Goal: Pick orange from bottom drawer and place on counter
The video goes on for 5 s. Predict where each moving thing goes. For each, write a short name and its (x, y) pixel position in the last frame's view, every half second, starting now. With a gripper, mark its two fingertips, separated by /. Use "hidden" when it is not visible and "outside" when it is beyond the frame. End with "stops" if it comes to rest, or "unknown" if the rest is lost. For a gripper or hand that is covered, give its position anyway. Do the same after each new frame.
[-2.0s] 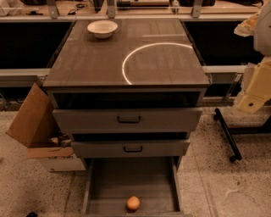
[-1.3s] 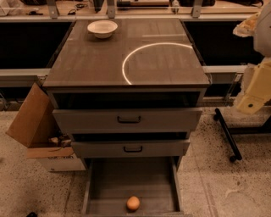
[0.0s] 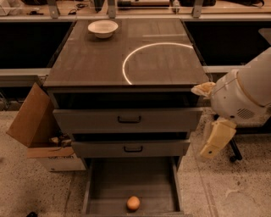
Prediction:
robot gripper: (192, 90)/(200, 159) (172, 118)/(178, 181) (161, 136)/(166, 195) (155, 148)/(159, 203) (151, 160)/(151, 209) (147, 171)/(142, 214) (145, 175)/(139, 215) (148, 176)/(138, 212) (152, 176)/(138, 208) (151, 176)/(136, 207) (150, 175)/(133, 204)

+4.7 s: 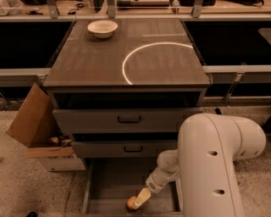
orange: (133, 203) (133, 203) (133, 203) (133, 203) (133, 203) (133, 203) (133, 203) (133, 203) (133, 203) (133, 201) (132, 195)
robot gripper: (150, 175)/(134, 207) (150, 174)/(132, 203) (149, 174)/(131, 203) (147, 174)/(131, 205) (145, 176)/(132, 208) (141, 178)/(132, 209) (139, 178)/(131, 209) (137, 177)/(133, 210) (135, 177)/(133, 210) (132, 180)/(132, 209) (128, 188)/(129, 203)

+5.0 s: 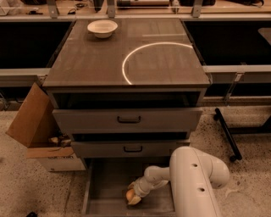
orange: (132, 195) (134, 196) (135, 197) (141, 197) (141, 197) (145, 195) (146, 195) (145, 193) (146, 188) (146, 184) (147, 173)
robot gripper: (128, 188)/(129, 203) (130, 189)/(131, 205) (131, 190)/(133, 206) (136, 190)/(137, 206) (136, 189)/(138, 206) (138, 187)/(141, 205) (139, 186)/(142, 205) (138, 185)/(142, 203) (137, 180)/(141, 199) (137, 175)/(141, 195) (137, 163)/(140, 184)

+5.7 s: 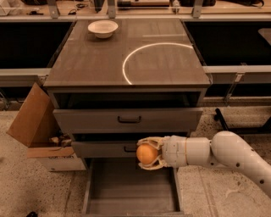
orange: (147, 153) (146, 147) (147, 131) (149, 110) (149, 103) (150, 87) (148, 76) (144, 68) (140, 61) (138, 60) (137, 58)
robot gripper: (138, 144)/(139, 165) (137, 137)/(138, 159) (138, 121)/(138, 142) (141, 99)/(139, 121) (141, 92)/(138, 114) (143, 76)/(139, 97) (142, 65)/(136, 85) (141, 57)/(133, 77) (139, 50)/(129, 69) (137, 50)/(127, 67) (136, 49)/(126, 65)

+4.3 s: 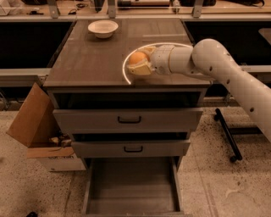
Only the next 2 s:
orange: (138, 61) (137, 59) (137, 57) stops
robot gripper: (137, 50)/(127, 68) (137, 49)/(126, 66) (142, 46)/(126, 66) (149, 43)/(127, 69) (157, 39)/(127, 71)

